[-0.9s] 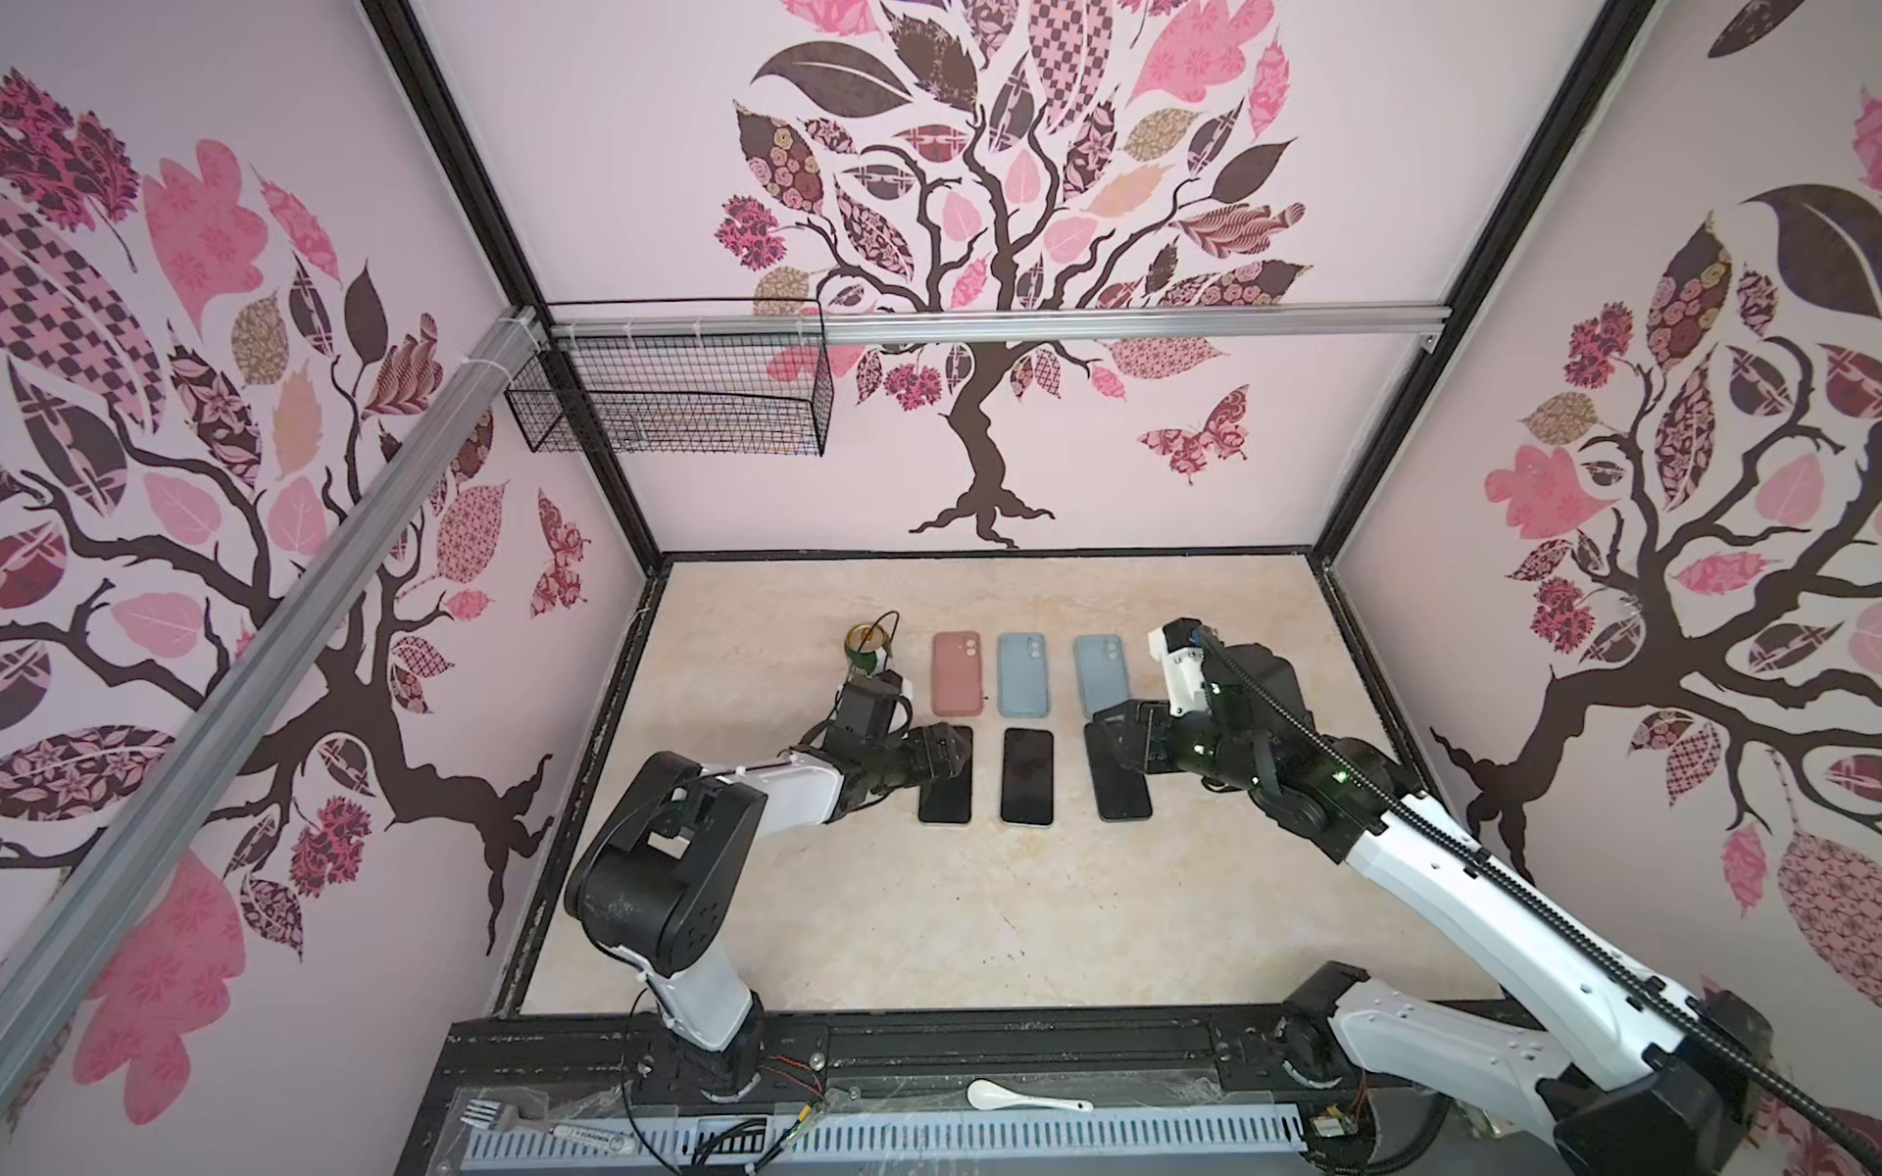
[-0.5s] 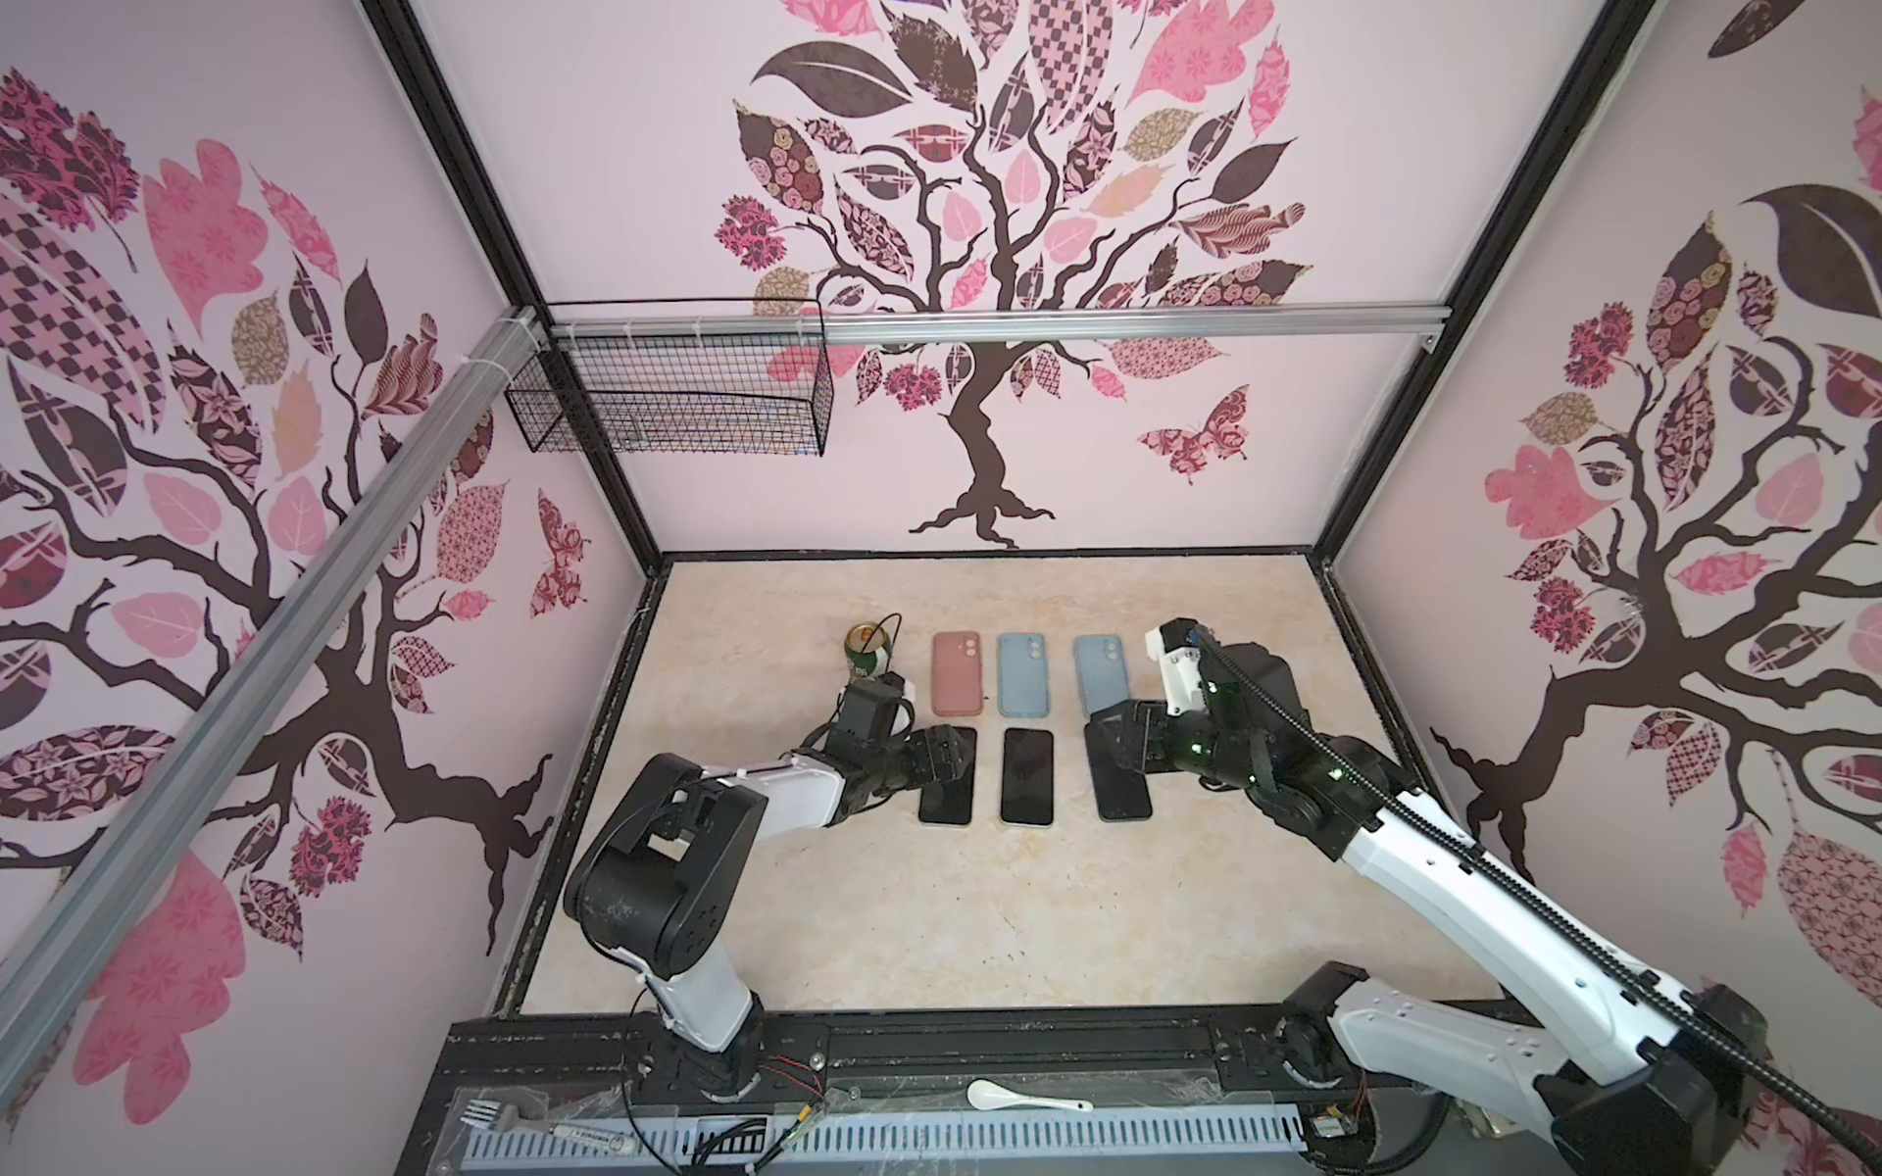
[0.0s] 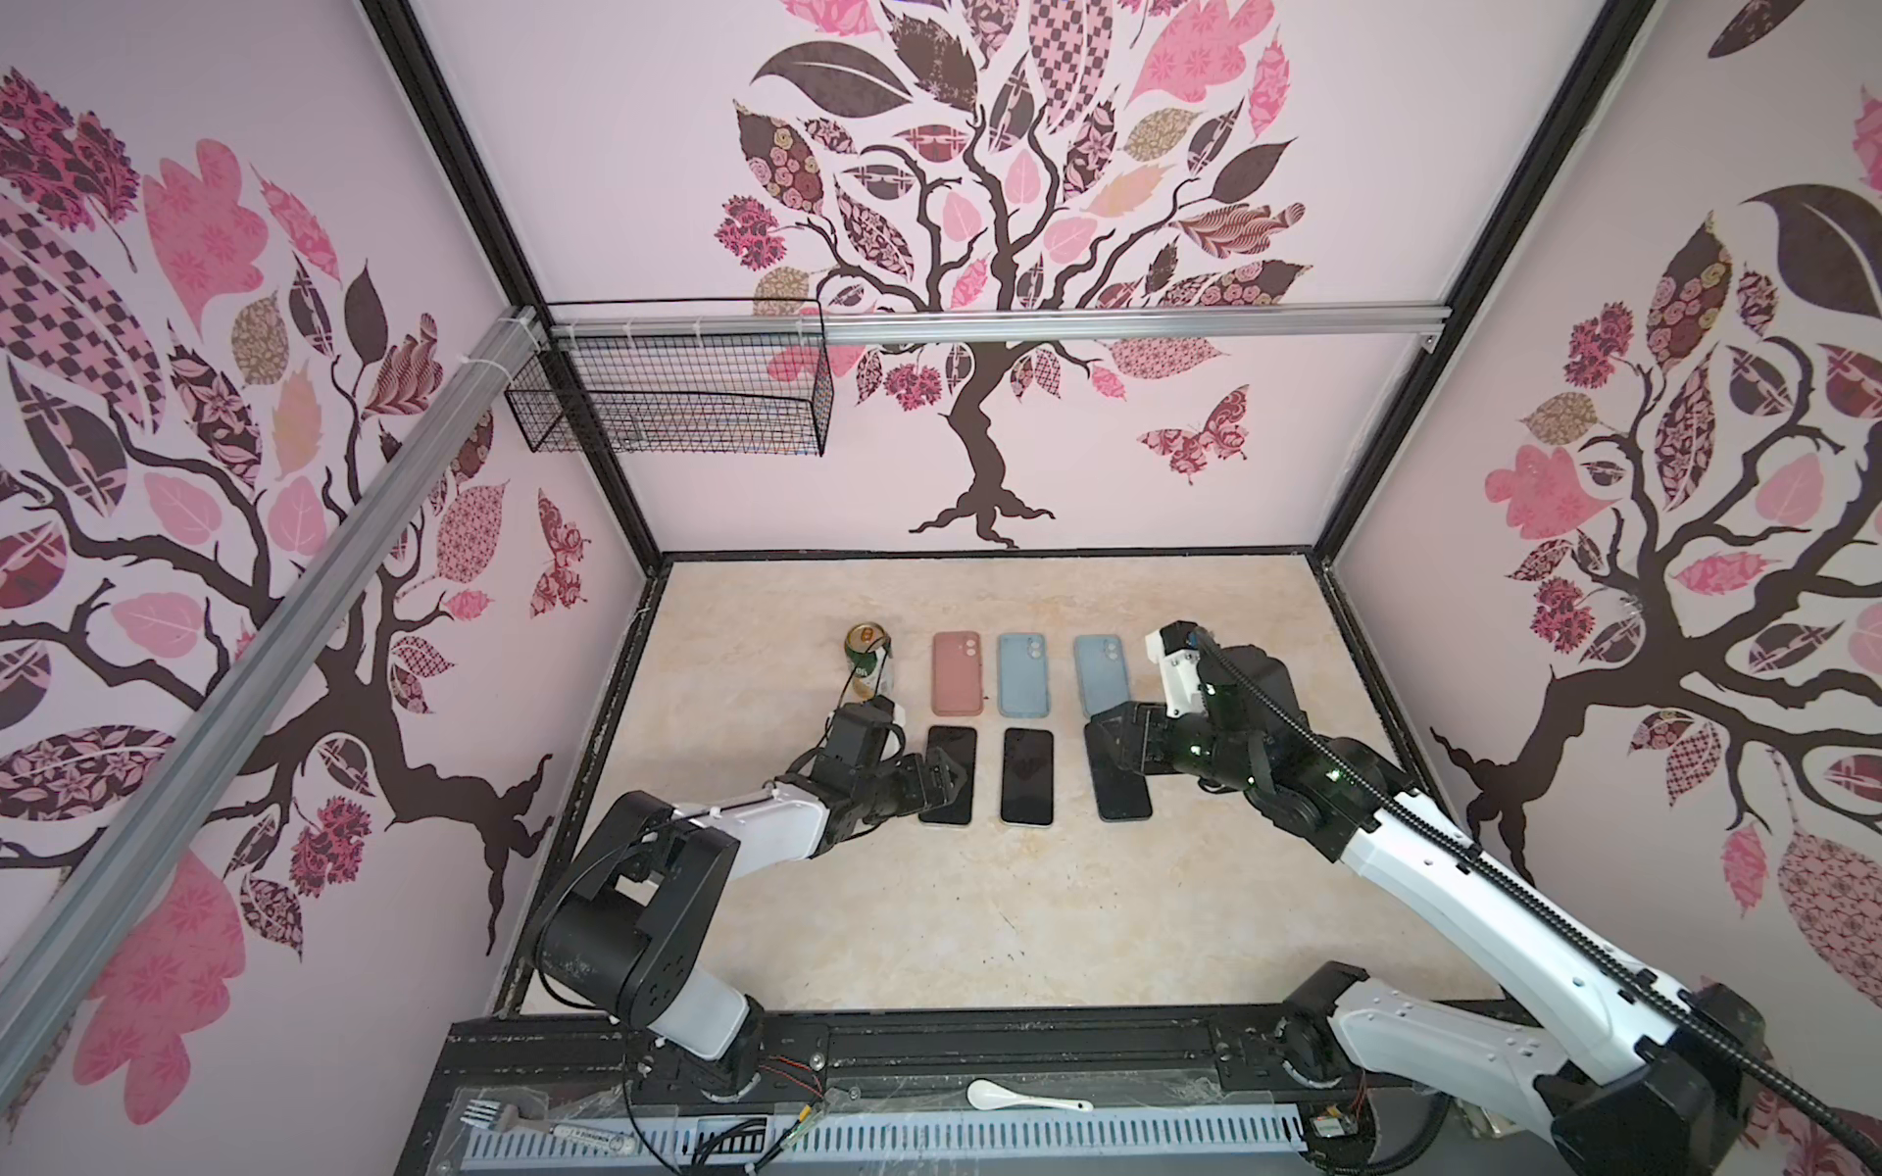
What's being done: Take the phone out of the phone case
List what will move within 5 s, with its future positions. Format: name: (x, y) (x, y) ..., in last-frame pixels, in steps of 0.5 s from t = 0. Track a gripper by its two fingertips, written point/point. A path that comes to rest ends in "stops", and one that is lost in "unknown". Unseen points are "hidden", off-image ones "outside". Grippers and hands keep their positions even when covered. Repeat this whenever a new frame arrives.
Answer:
robot's left gripper: (915, 791)/(963, 775) (927, 797)/(976, 782) (923, 769)/(971, 751) (928, 765)/(975, 748) (924, 764)/(973, 747) (795, 712)/(866, 698) (712, 744)/(791, 727) (707, 738)/(784, 726) (713, 723)/(785, 714) (727, 709)/(796, 703) (725, 706)/(794, 699)
robot's right gripper: (1093, 721)/(1126, 721) (1094, 723)/(1127, 724) (1095, 726)/(1129, 726) (1095, 726)/(1128, 727) (1097, 723)/(1135, 724) (1118, 695)/(1190, 699) (1159, 680)/(1235, 681) (1196, 692)/(1271, 696) (1204, 706)/(1276, 713) (1215, 711)/(1288, 722) (1211, 695)/(1280, 704)

